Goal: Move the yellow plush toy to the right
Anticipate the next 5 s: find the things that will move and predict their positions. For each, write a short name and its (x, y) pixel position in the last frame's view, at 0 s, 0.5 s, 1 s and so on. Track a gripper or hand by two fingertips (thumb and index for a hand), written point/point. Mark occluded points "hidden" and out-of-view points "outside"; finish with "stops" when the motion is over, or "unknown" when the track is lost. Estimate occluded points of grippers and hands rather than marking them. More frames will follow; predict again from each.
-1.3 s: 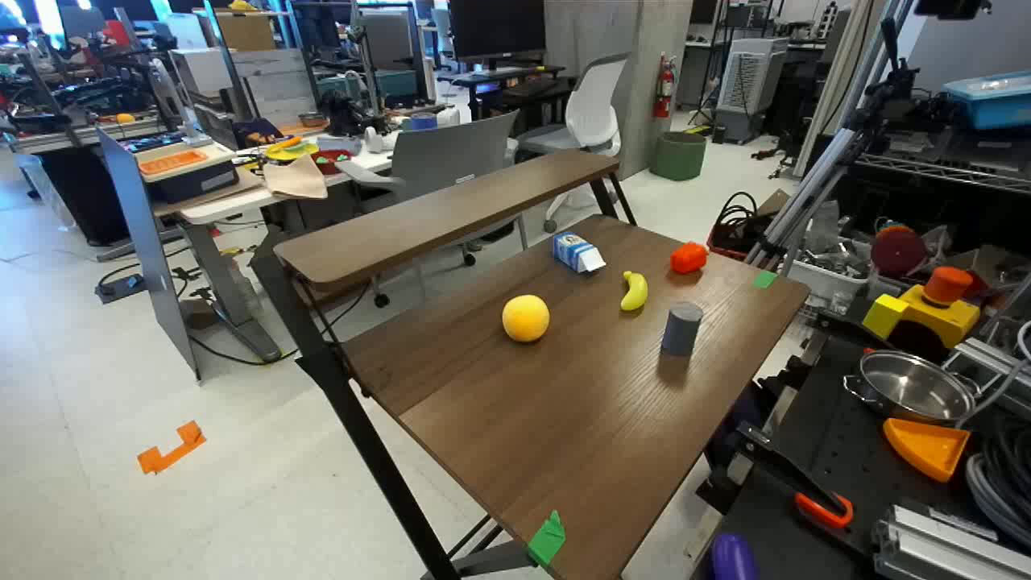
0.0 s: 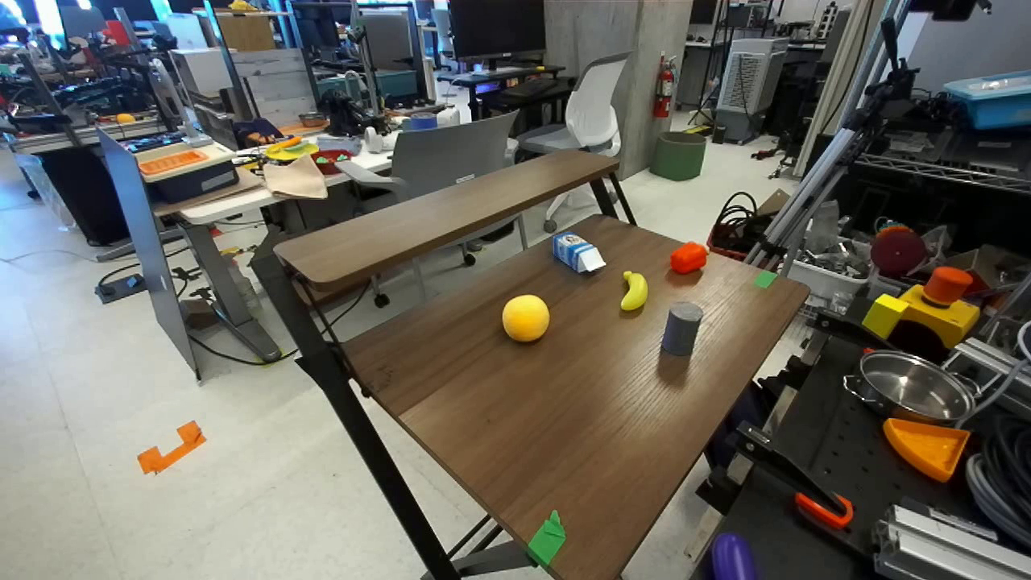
yellow round plush toy: (525, 317) (525, 317) (525, 317) (525, 317) (525, 317) (525, 317) (525, 317) (523, 315) (538, 291) (609, 229) (693, 207)
human hand: outside outside outside (1005, 245)/(990, 257) (996, 274)/(983, 288) outside outside outside outside outside outside
gripper: (949, 18)/(927, 12) (851, 36)/(812, 21) (744, 99)/(698, 96) (657, 166)/(609, 172) (608, 225)/(560, 236) (569, 280)/(523, 297) (555, 296)/(511, 316) (534, 308)/(511, 319) (532, 294)/(521, 299) (610, 229)/(598, 233) (697, 202)/(686, 205)

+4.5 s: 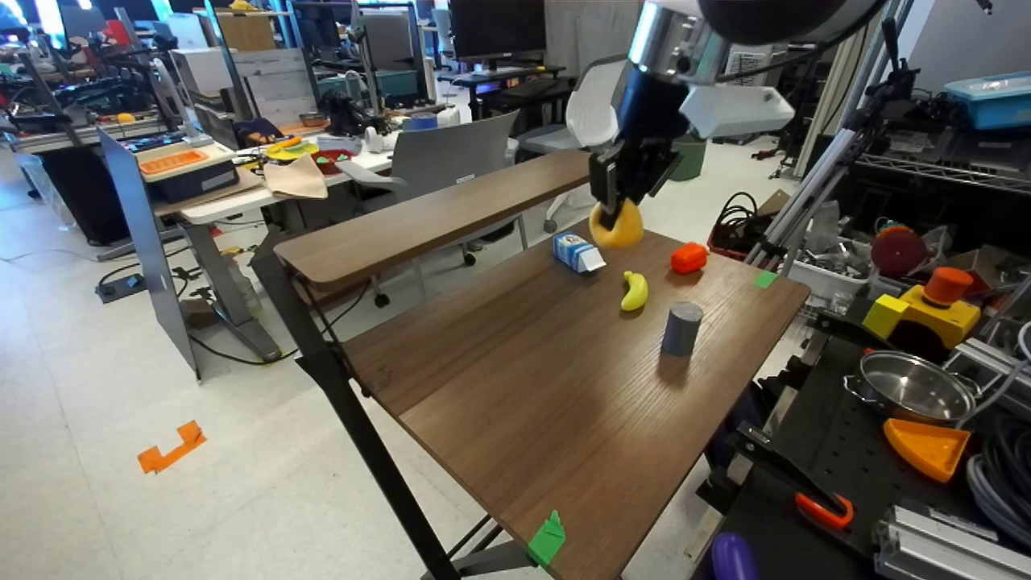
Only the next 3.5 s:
yellow round plush toy: (615, 224) (698, 206) (729, 229) (729, 251) (710, 266) (697, 276) stops
gripper: (617, 224)/(605, 228) (702, 203)/(690, 206) (742, 227)/(729, 229) (736, 256)/(723, 258) (713, 266)/(700, 266) (702, 278)/(689, 279) (709, 275)/(681, 277) (743, 255)/(690, 257)

